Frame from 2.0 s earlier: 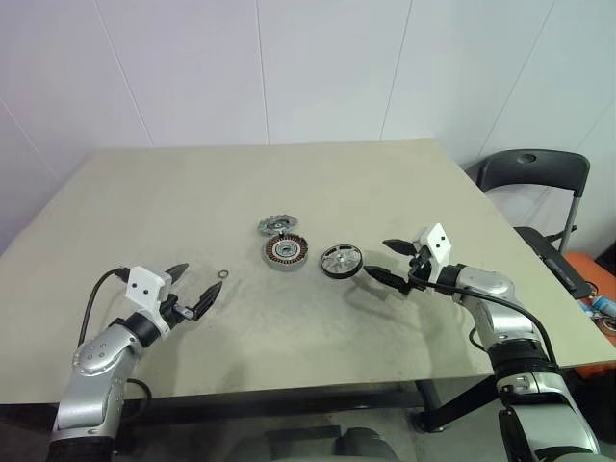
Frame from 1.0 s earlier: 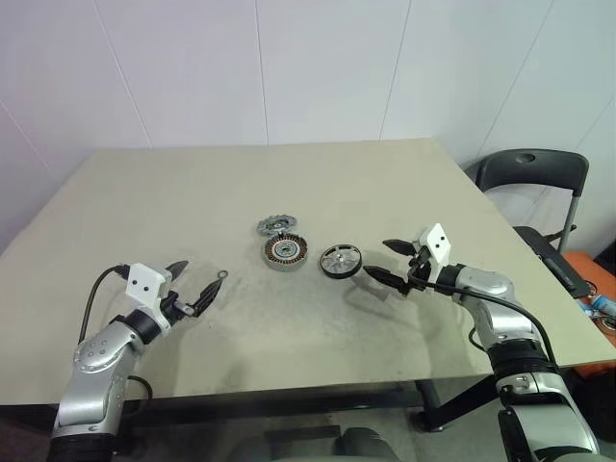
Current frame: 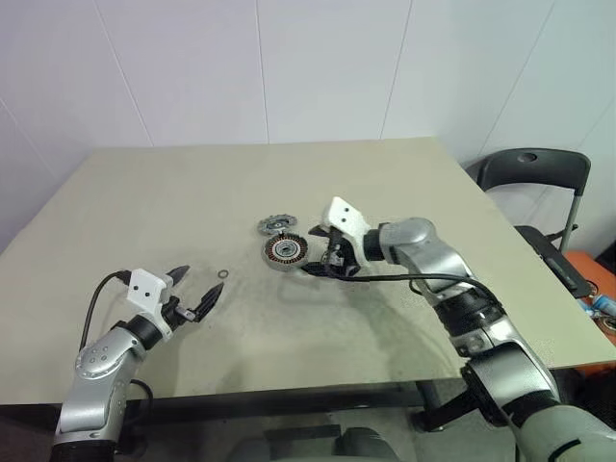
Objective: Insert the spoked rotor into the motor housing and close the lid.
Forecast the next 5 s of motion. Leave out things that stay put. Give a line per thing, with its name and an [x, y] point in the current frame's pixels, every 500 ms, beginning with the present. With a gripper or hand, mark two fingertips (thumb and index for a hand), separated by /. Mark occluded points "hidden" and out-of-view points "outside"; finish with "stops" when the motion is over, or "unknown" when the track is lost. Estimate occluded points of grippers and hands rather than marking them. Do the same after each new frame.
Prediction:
motor housing with copper coils: [286, 252] [284, 250] [278, 250] [279, 254] [282, 289] [283, 300] [285, 300] [283, 299] [284, 299] [288, 299] [290, 298]
grey motor lid: [277, 224] [275, 222] [269, 224] [293, 222] [284, 252] [286, 261] [288, 261] [286, 262] [287, 262] [292, 261] [294, 261]
small metal washer: [223, 274] [220, 273] [216, 275] [210, 277] [213, 276] [218, 274] [219, 274] [217, 274] [218, 274] [222, 272] [225, 271]
left gripper: [190, 266]/[223, 282] [190, 269]/[224, 285] [190, 267]/[224, 282] [190, 268]/[224, 283] [190, 266]/[224, 281] [190, 265]/[224, 280] [194, 273]/[228, 288] [200, 261]/[234, 271] [205, 269]/[239, 280] [203, 269]/[234, 279] [208, 264]/[238, 275]
right gripper: [308, 232]/[298, 268] [286, 241]/[284, 284] [280, 237]/[278, 268] [283, 244]/[279, 271] [293, 276]/[290, 305] [292, 280]/[288, 318] [284, 269]/[288, 318] [291, 252]/[295, 299] [302, 253]/[307, 298] [305, 252]/[307, 296] [307, 251]/[308, 295]

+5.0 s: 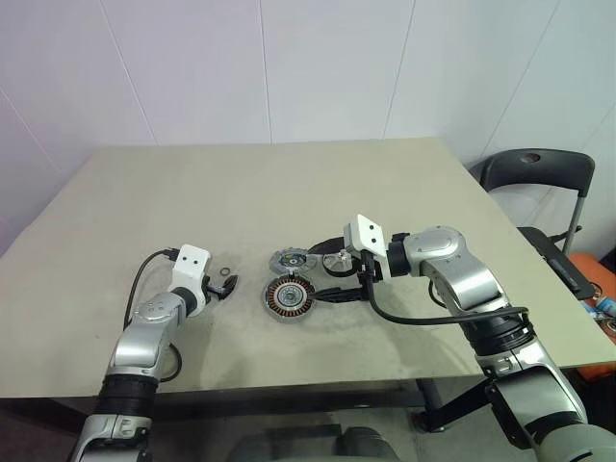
small metal washer: [225, 271] [226, 271] [231, 274] [232, 288] [258, 290] [289, 291] stops
left gripper: [208, 264]/[238, 275] [212, 264]/[243, 276] [232, 271]/[238, 274] [232, 285]/[237, 288] [259, 284]/[262, 291] [290, 281]/[293, 293] [290, 283]/[293, 295] [290, 285]/[293, 296] [290, 284]/[293, 296] [291, 282]/[293, 295] [283, 269]/[292, 309]
right gripper: [307, 251]/[308, 295] [309, 250]/[310, 295] [309, 250]/[310, 295] [311, 250]/[313, 294] [324, 250]/[323, 292] [339, 249]/[335, 290] [338, 251]/[334, 292] stops

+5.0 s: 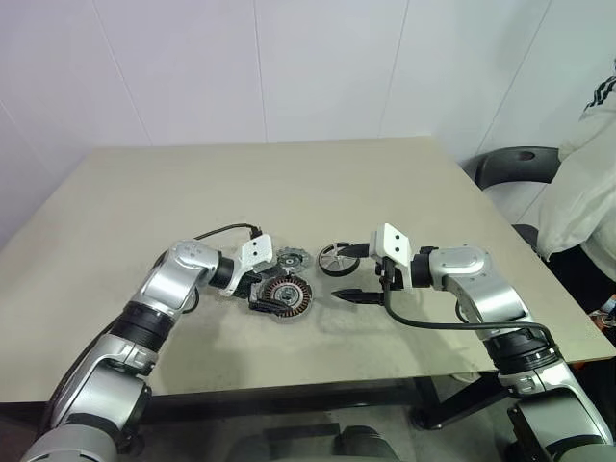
left gripper: [283, 269]/[292, 309] [246, 255]/[256, 290] [228, 266]/[243, 299] [210, 278]/[230, 309] [204, 282]/[225, 313] stops
right gripper: [336, 253]/[330, 294] [329, 255]/[324, 295] [316, 264]/[313, 290] [302, 274]/[301, 284] [292, 282]/[292, 287] [288, 286]/[288, 291] [286, 285]/[286, 290] [282, 288]/[282, 293] [279, 292]/[279, 296] [273, 293]/[274, 297] [271, 273]/[271, 278]

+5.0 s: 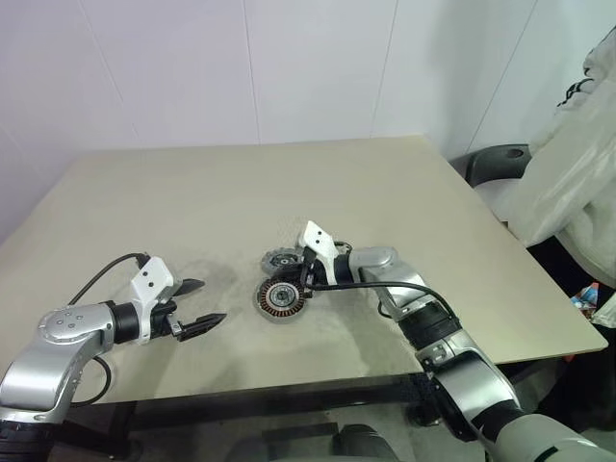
small metal washer: [282, 295] [282, 295] [282, 295] [283, 295] [283, 295] [282, 295] [282, 295] [285, 295] [274, 294] [256, 297] [238, 300]
right gripper: [271, 273]/[271, 278] [276, 275]/[276, 279] [278, 282]/[278, 287] [284, 270]/[284, 275] [298, 255]/[298, 259] [339, 264]/[339, 267] [362, 261]/[362, 263] [347, 259]/[348, 262] [342, 258]/[343, 262] [340, 264]/[341, 267] [337, 269]/[338, 272]
human hand: outside outside outside outside outside outside [325, 238]/[313, 249] [297, 290]/[284, 294] [287, 285]/[279, 286] [317, 249]/[309, 250] [346, 213]/[339, 215]

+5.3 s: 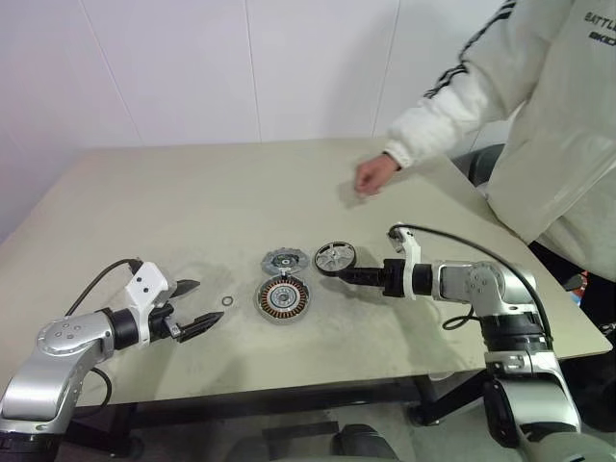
small metal washer: [227, 301] [226, 301] [227, 301] [228, 301] [228, 300] [230, 302] [231, 303] [247, 292] [276, 284] [284, 292] [285, 295]
left gripper: [200, 283]/[224, 313] [207, 295]/[233, 320] [213, 296]/[241, 317] [218, 292]/[246, 312] [221, 291]/[250, 311] [227, 296]/[244, 309] [232, 300]/[237, 305] [248, 288]/[251, 295] [277, 277]/[279, 288] [286, 285]/[286, 297] [287, 288]/[286, 299]
right gripper: [336, 272]/[337, 275] [348, 276]/[335, 303] [342, 273]/[333, 308] [341, 275]/[333, 310] stops
human hand: [364, 192]/[357, 193] [468, 190]/[460, 191] [504, 209]/[497, 206] [505, 219]/[499, 214] [503, 218]/[496, 213] [501, 219]/[494, 214] stops

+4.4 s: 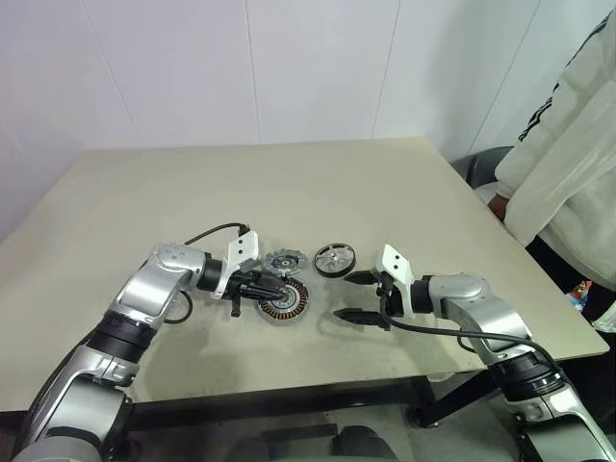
left gripper: [286, 284]/[286, 296] [287, 287]/[286, 299] [287, 290]/[286, 301] [288, 288]/[287, 304] [277, 275]/[281, 309] [235, 266]/[249, 297] [206, 266]/[227, 295] [193, 280]/[218, 307] [195, 278]/[219, 306] stops
right gripper: [343, 278]/[333, 313] [342, 279]/[332, 313] [342, 279]/[331, 314] [341, 279]/[330, 314] [337, 279]/[327, 311] [317, 281]/[313, 296] [302, 285]/[302, 291] [295, 293]/[295, 297] [287, 293]/[288, 298] [281, 295]/[282, 300] [273, 294]/[274, 298]

